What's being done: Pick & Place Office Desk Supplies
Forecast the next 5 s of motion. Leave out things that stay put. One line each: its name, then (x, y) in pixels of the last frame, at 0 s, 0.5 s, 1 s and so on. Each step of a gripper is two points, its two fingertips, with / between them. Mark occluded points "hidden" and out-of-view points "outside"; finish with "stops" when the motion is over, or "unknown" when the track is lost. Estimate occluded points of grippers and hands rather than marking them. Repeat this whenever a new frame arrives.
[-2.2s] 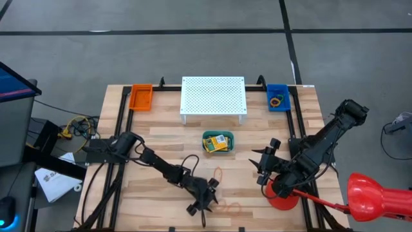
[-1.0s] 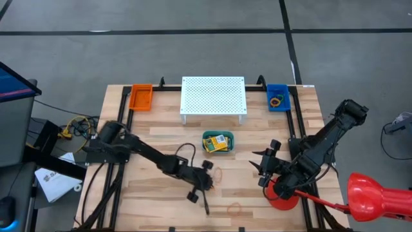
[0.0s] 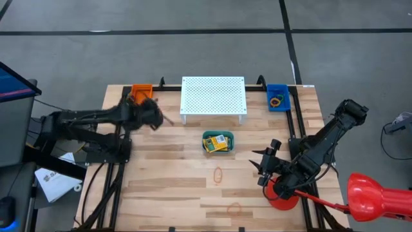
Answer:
robot's left gripper: (149, 107)/(149, 107) (142, 90)/(142, 90) (140, 93)/(141, 93) (140, 92)/(145, 97) (145, 100)/(151, 106) (172, 143)/(171, 151) (202, 173)/(198, 184) (216, 180)/(212, 190) (220, 182)/(216, 191) (219, 182)/(216, 190) (219, 179)/(217, 185)

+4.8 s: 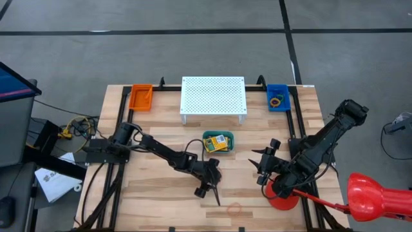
orange rubber band: (218, 175) (219, 175) (213, 170) (194, 157) hidden hidden hidden hidden (143, 100) stops
robot's left gripper: (219, 180)/(216, 188) (218, 179)/(218, 180) (213, 179)/(213, 179) (182, 153)/(182, 153) (149, 114)/(149, 114) (143, 96)/(143, 96) (144, 95)/(145, 96) (150, 98)/(156, 102) (175, 134)/(177, 139) (188, 159)/(187, 166) (189, 165)/(187, 172)
robot's right gripper: (249, 159)/(252, 151) (249, 159)/(251, 151) (248, 159)/(251, 151) (248, 160)/(251, 152) (248, 160)/(251, 151) (248, 159)/(251, 151) (247, 157)/(250, 149) (247, 157)/(250, 149) (247, 160)/(250, 152) (243, 194)/(244, 186) (236, 208)/(236, 199)

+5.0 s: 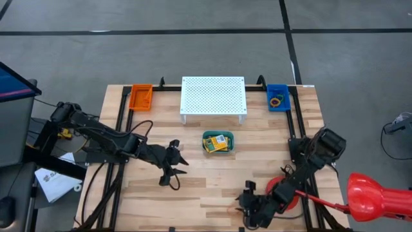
orange rubber band: (234, 209) (234, 209) (232, 208) (227, 197) (223, 186) (219, 175) (213, 168) (200, 150) (174, 122) hidden hidden
robot's left gripper: (189, 165)/(187, 172) (190, 165)/(188, 172) (190, 165)/(188, 173) (188, 170)/(186, 177) (204, 167)/(202, 178) (215, 162)/(214, 173) (215, 163)/(215, 171) (204, 149)/(204, 149) (166, 106)/(166, 106) (144, 92)/(144, 92) (141, 94)/(141, 94)
robot's right gripper: (236, 208)/(236, 199) (234, 207)/(235, 199) (233, 203)/(233, 203) (229, 194)/(229, 194) (221, 177)/(221, 177) (217, 170)/(217, 170) (213, 167)/(213, 167) (216, 166)/(216, 164) (224, 158)/(226, 153) (233, 158)/(236, 152) (234, 159)/(237, 152)

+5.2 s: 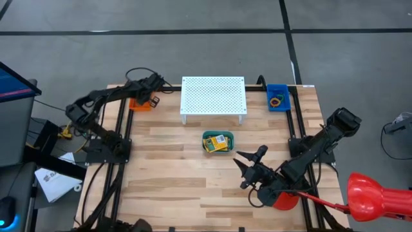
robot's left gripper: (139, 93)/(139, 93) (137, 88)/(140, 91) (134, 87)/(141, 91) (139, 90)/(146, 94) (147, 96)/(154, 99) (148, 100)/(155, 103) (150, 101)/(156, 103) (151, 100)/(157, 102) (148, 99)/(154, 101) (147, 101)/(153, 103) (147, 103)/(153, 105)

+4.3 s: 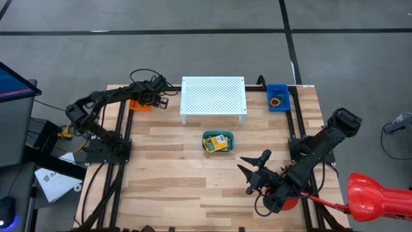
orange plastic basket: (141, 97) (143, 98) (146, 98) (149, 99) (157, 102) (160, 102) (161, 102) (159, 104) (156, 109) (157, 115) (165, 111)
robot's left gripper: (147, 100)/(153, 102) (147, 103)/(153, 104) (148, 106)/(154, 107) (160, 107)/(165, 108) (168, 105)/(173, 107) (159, 110)/(163, 114) (159, 108)/(163, 113) (160, 111)/(162, 115) (157, 117)/(157, 117) (159, 126)/(159, 127) (165, 125)/(165, 125)

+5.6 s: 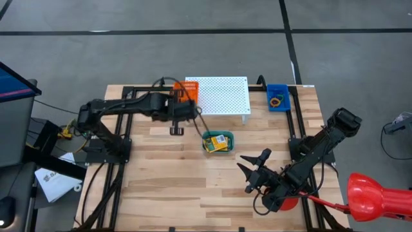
orange rubber band: (189, 96) hidden hidden hidden hidden hidden hidden (196, 90) stops
orange rubber band: (187, 98) hidden hidden hidden hidden hidden hidden (194, 90) stops
orange rubber band: (185, 94) hidden hidden hidden hidden hidden hidden (194, 87) stops
orange plastic basket: (186, 96) (190, 92) (194, 88) stops
robot's left gripper: (183, 111)/(183, 111) (190, 95)/(190, 95) (192, 92)/(192, 92) (195, 96)/(195, 96) (193, 100)/(193, 100) (194, 100)/(194, 102) (193, 96)/(193, 99) (184, 114)/(184, 118) (183, 133)/(183, 134) stops
robot's right gripper: (237, 163)/(240, 156) (237, 161)/(240, 155) (237, 161)/(240, 155) (237, 161)/(240, 155) (238, 162)/(241, 155) (238, 162)/(241, 155) (238, 162)/(241, 155) (241, 142)/(242, 141) (256, 105)/(256, 105) (259, 95)/(259, 95) (249, 90)/(249, 90)

